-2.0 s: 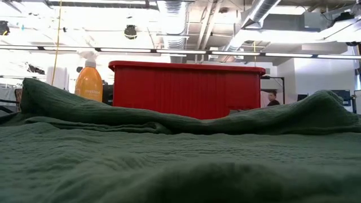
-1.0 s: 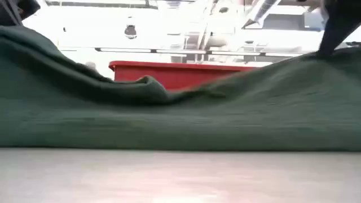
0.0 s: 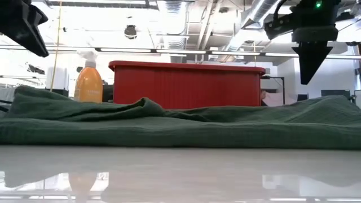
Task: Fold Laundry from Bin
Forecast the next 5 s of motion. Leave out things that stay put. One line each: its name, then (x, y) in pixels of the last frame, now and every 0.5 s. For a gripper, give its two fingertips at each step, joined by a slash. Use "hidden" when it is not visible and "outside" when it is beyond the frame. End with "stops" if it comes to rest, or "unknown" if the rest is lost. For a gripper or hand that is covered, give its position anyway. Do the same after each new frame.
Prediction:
green button-up shirt: (180, 124) (180, 124) (180, 124) (180, 124) (180, 124) (184, 125) (197, 121) (214, 110) (199, 110) (181, 112) (154, 121)
robot's left gripper: (46, 56)/(43, 55) (60, 32)/(54, 27) (136, 48)/(135, 41) (178, 59)/(180, 45) (181, 55)/(185, 41) (174, 63)/(178, 51) (206, 100)/(214, 91) (300, 121)/(319, 109) (214, 35)/(214, 26) outside outside
robot's right gripper: (307, 88)/(308, 85) (323, 53)/(329, 58) outside (342, 98)/outside outside outside (346, 60)/(347, 61) outside outside outside (91, 14)/(102, 34)

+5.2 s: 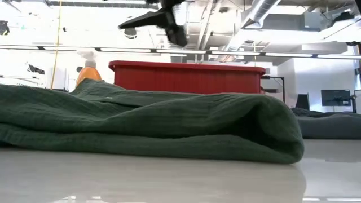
green button-up shirt: (144, 124) (144, 124) (144, 124) (138, 124) (139, 113) (145, 94) (153, 76) (171, 63) (177, 71) (198, 98) (209, 110)
robot's left gripper: outside (128, 18)/outside (107, 92)/(103, 86) (115, 84)/(113, 77) (126, 51)/(124, 39) (131, 24)/(124, 6) outside outside outside (128, 13)/outside (143, 40)/(129, 20)
robot's right gripper: (105, 2)/(120, 30) (253, 43)/(273, 65) (253, 95)/(279, 126) (236, 131)/(262, 159) (222, 128)/(224, 130) (205, 48)/(206, 51) outside (187, 4)/(187, 3) (183, 36)/(181, 35) (261, 6)/(238, 32) outside

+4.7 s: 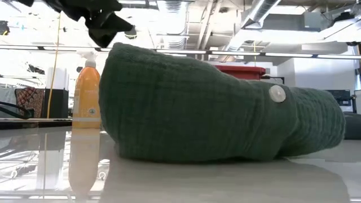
green button-up shirt: (209, 110) (209, 110) (209, 110) (211, 110) (216, 112) (207, 114) (155, 117) (130, 120) (112, 121) (104, 121) (104, 121)
robot's left gripper: (130, 25)/(121, 8) (149, 63)/(148, 39) (165, 28)/(154, 5) (157, 2)/outside (150, 33)/(123, 24) (156, 30)/(112, 11) (147, 78)/(109, 72) (121, 101)/(89, 112) (74, 125)/(31, 137) (72, 51)/(57, 36) (22, 74)/(49, 47)
robot's right gripper: outside/(282, 6) outside outside (351, 33)/(290, 36) (328, 100)/(268, 79) (290, 170)/(255, 134) (197, 161)/(198, 139) (140, 111)/(147, 108) (174, 67)/(178, 83) (185, 57)/(196, 76) (174, 99)/(186, 111)

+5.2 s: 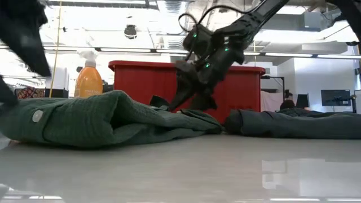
green button-up shirt: (104, 121) (110, 121) (113, 121) (115, 120) (111, 119) (108, 118) (129, 107) (157, 94) (178, 80) (184, 45) (192, 15)
robot's left gripper: (15, 103)/(44, 79) (9, 132)/(35, 126) (13, 75)/(33, 63) (5, 106)/(32, 90) (19, 135)/(49, 117) (31, 141)/(53, 129) (75, 109)/(76, 108) (141, 45)/(142, 45) (159, 23)/(159, 23) outside outside
robot's right gripper: (169, 111)/(180, 121) (171, 134)/(186, 141) (179, 91)/(195, 102) (181, 103)/(198, 113) (185, 122)/(204, 133) (168, 140)/(185, 152) (157, 104)/(157, 104) (197, 44)/(197, 44) (214, 55)/(217, 59) (239, 7)/(243, 18) outside

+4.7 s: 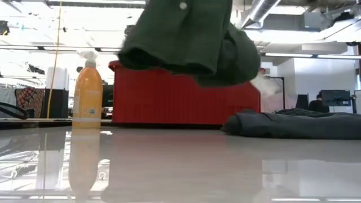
green button-up shirt: (189, 25) (195, 8) (231, 13) (250, 25) (279, 38) (274, 59) (266, 84) (268, 98) (272, 101) (275, 101) (276, 102)
robot's left gripper: outside outside outside outside outside (247, 50)/(247, 50) (244, 81)/(244, 81) (234, 101)/(234, 100) stops
robot's right gripper: outside outside outside (241, 45)/(241, 45) (272, 54)/(272, 54) (279, 67)/(279, 67) (276, 79)/(276, 78) (288, 69)/(288, 69) (268, 59)/(268, 59) (288, 99)/(287, 99) (291, 82)/(290, 82)

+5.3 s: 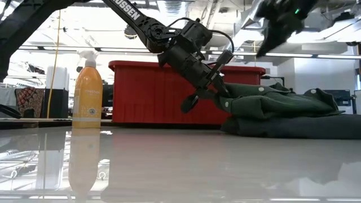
green button-up shirt: (276, 102) (276, 102) (285, 101) (282, 104) (280, 106) (279, 108) stops
robot's left gripper: (233, 102)/(234, 102) (235, 103)/(236, 102) (241, 95)/(241, 94) (225, 109)/(230, 103) (200, 90)/(210, 78) (171, 55)/(180, 48) (158, 31)/(163, 24) (154, 39)/(159, 33) (148, 42)/(155, 37) stops
robot's right gripper: (255, 65)/(254, 65) (272, 105)/(272, 105) (300, 93)/(300, 93) (282, 75)/(282, 75) (269, 81)/(269, 81) (253, 116)/(253, 116) (218, 53)/(218, 53) (207, 51)/(209, 52) (201, 85)/(209, 85) (205, 114)/(212, 112) (199, 74)/(200, 74)

